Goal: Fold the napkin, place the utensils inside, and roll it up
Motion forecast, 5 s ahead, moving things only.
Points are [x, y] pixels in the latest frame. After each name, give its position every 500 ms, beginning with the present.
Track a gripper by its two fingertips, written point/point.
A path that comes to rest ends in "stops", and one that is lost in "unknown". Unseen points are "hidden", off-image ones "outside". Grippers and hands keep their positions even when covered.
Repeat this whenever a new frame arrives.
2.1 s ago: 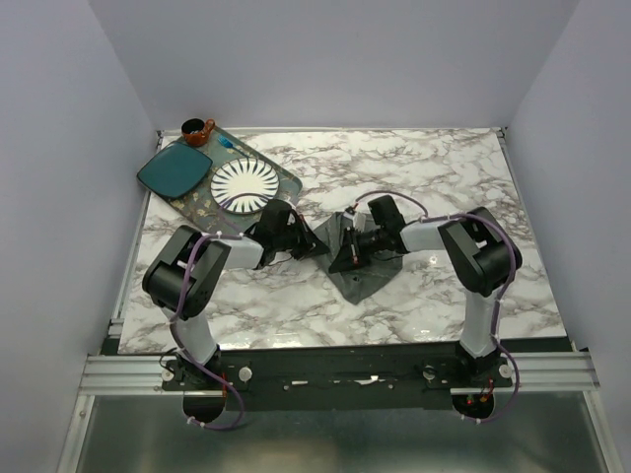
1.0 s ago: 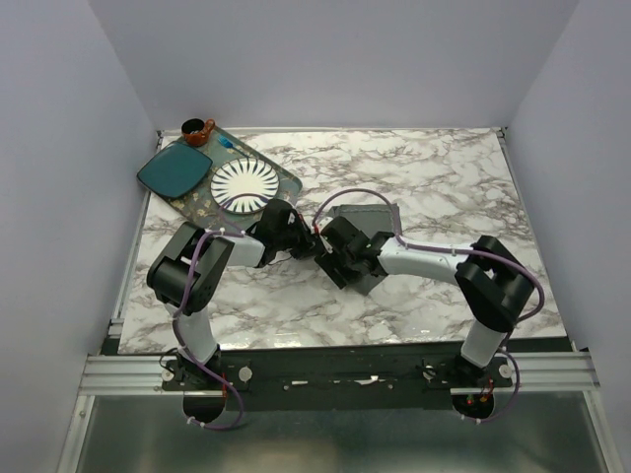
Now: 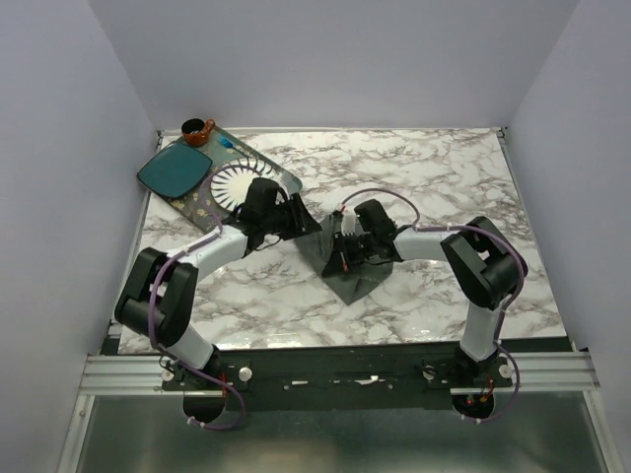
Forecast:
dark grey cloth napkin: [350, 258] [348, 265] [350, 266] [352, 266] [355, 262] [357, 258] [357, 258] [358, 260] [360, 265] stops
robot's left gripper: [312, 231]/[321, 228] [323, 247]/[323, 247] [324, 259]/[324, 259] [326, 258]/[326, 258] [328, 257]/[328, 257] [330, 256]/[330, 256] [329, 257]/[329, 257] [323, 251]/[326, 250] [326, 240]/[330, 238] [332, 255]/[336, 254] [338, 257]/[339, 257]
robot's right gripper: [325, 275]/[325, 275] [325, 284]/[325, 284] [325, 284]/[325, 284] [327, 280]/[330, 281] [334, 270]/[354, 262] [327, 291]/[346, 275] [331, 283]/[337, 279] [332, 283]/[334, 282] [335, 286]/[336, 286] [343, 291]/[344, 292] [347, 286]/[352, 287]

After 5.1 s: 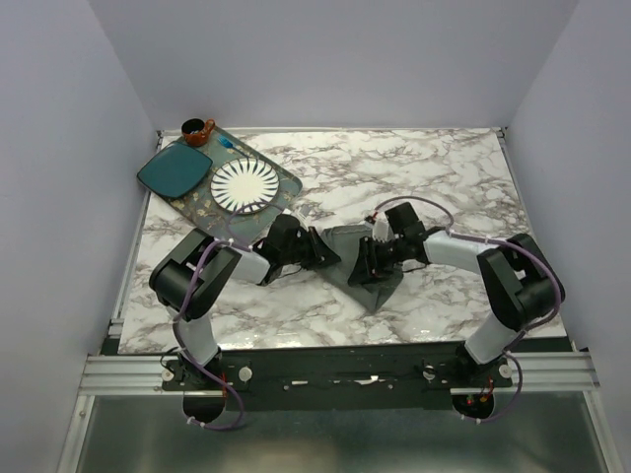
robot's left gripper: [338, 259]/[339, 259] [339, 259]/[339, 258] [340, 258]/[340, 258] [339, 259]/[341, 258] [327, 233]/[335, 230] [343, 252]/[350, 250] [344, 255]/[350, 253] [346, 255]/[351, 252] [345, 255]/[350, 252] [337, 237]/[345, 234] [340, 247]/[347, 243]
robot's right gripper: [349, 282]/[357, 283] [336, 280]/[356, 268] [340, 289]/[356, 276] [344, 284]/[347, 282] [347, 280]/[349, 279] [347, 281]/[348, 281] [348, 280]/[358, 282] [338, 285]/[363, 272] [353, 288]/[362, 283] [350, 284]/[352, 284] [347, 285]/[348, 285]

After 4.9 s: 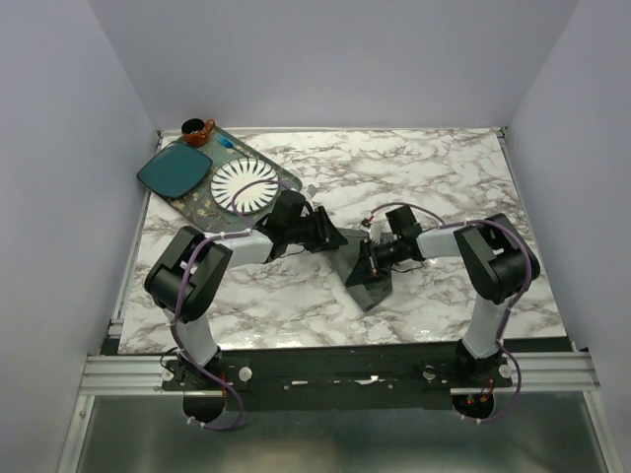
dark grey cloth napkin: [364, 265] [363, 264] [363, 263] [359, 261] [356, 258] [355, 262] [354, 265] [354, 267] [354, 266] [353, 263] [351, 261]
robot's left gripper: [340, 245]/[347, 242] [341, 249]/[347, 246] [340, 250]/[347, 246] [341, 249]/[347, 246] [335, 242]/[343, 238] [328, 230]/[336, 227] [335, 240]/[342, 237] [337, 239]/[343, 236] [337, 239]/[343, 235] [334, 239]/[341, 234] [328, 223]/[337, 219]
robot's right gripper: [348, 285]/[348, 285] [346, 275]/[360, 274] [330, 287]/[351, 271] [346, 285]/[361, 273] [346, 281]/[349, 280] [337, 285]/[339, 285] [340, 283]/[347, 285] [322, 274]/[349, 261] [333, 284]/[354, 272] [341, 277]/[350, 275] [342, 277]/[346, 278]

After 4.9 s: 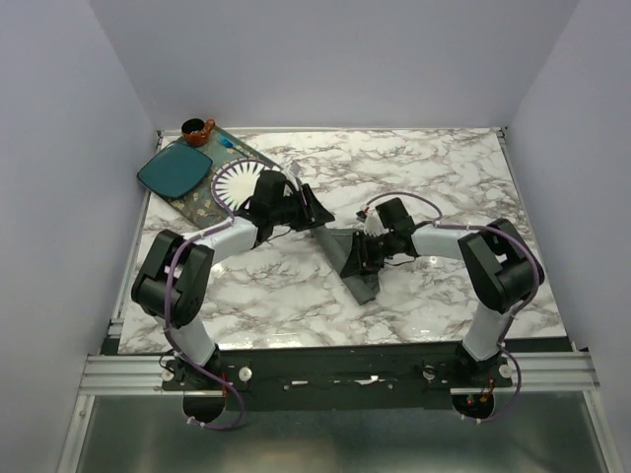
robot's left gripper: [325, 222]/[334, 218] [332, 236]/[339, 231] [332, 236]/[340, 231] [332, 235]/[340, 231] [328, 226]/[338, 222] [335, 225]/[344, 221] [333, 233]/[342, 228] [333, 233]/[342, 229] [332, 233]/[341, 229] [330, 219]/[341, 216] [337, 232]/[347, 228]
robot's right gripper: [342, 276]/[346, 277] [342, 276]/[349, 279] [333, 271]/[355, 260] [339, 277]/[359, 264] [349, 271]/[353, 270] [345, 272]/[348, 272] [344, 269]/[360, 267] [329, 271]/[352, 256] [346, 269]/[356, 262] [348, 268]/[352, 266] [348, 268]/[352, 268]

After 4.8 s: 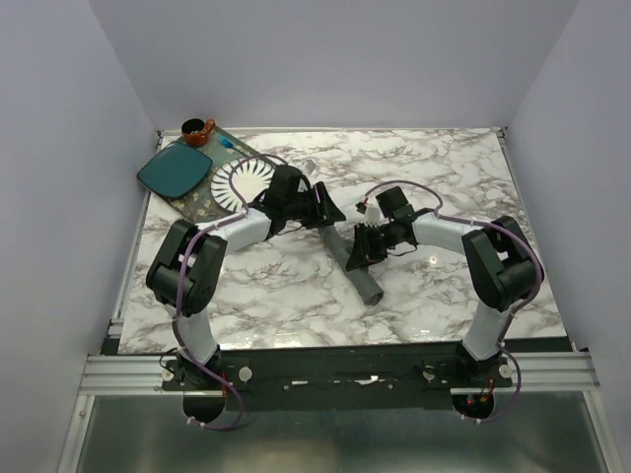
robot's left gripper: [335, 222]/[345, 218] [337, 234]/[346, 231] [337, 234]/[347, 230] [337, 235]/[346, 230] [332, 231]/[342, 227] [339, 225]/[349, 221] [340, 237]/[349, 233] [341, 237]/[350, 233] [341, 237]/[350, 233] [339, 235]/[349, 231] [335, 211]/[344, 207]
robot's right gripper: [347, 269]/[350, 268] [346, 268]/[358, 267] [335, 268]/[359, 253] [345, 269]/[360, 259] [347, 270]/[353, 267] [346, 270]/[350, 270] [345, 270]/[358, 270] [334, 267]/[360, 252] [352, 273]/[371, 259] [348, 273]/[361, 265] [354, 268]/[363, 267]

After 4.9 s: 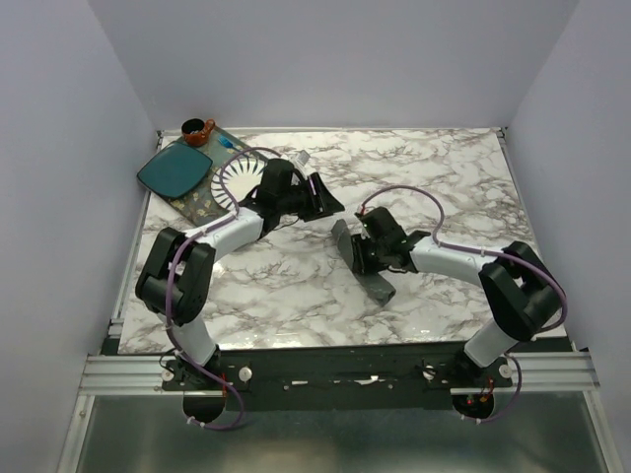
robot's left gripper: [334, 213]/[344, 208] [347, 225]/[355, 220] [347, 239]/[355, 235] [347, 239]/[355, 235] [346, 238]/[353, 234] [343, 236]/[351, 232] [338, 215]/[347, 210] [347, 224]/[355, 220] [346, 230]/[354, 225] stops
robot's right gripper: [354, 269]/[364, 267] [347, 265]/[353, 266] [346, 266]/[359, 267] [338, 269]/[366, 255] [350, 275]/[370, 257] [350, 269]/[358, 263] [357, 265]/[365, 263] [351, 265]/[357, 265] [346, 265]/[364, 265] [334, 262]/[361, 248] [344, 261]/[363, 250]

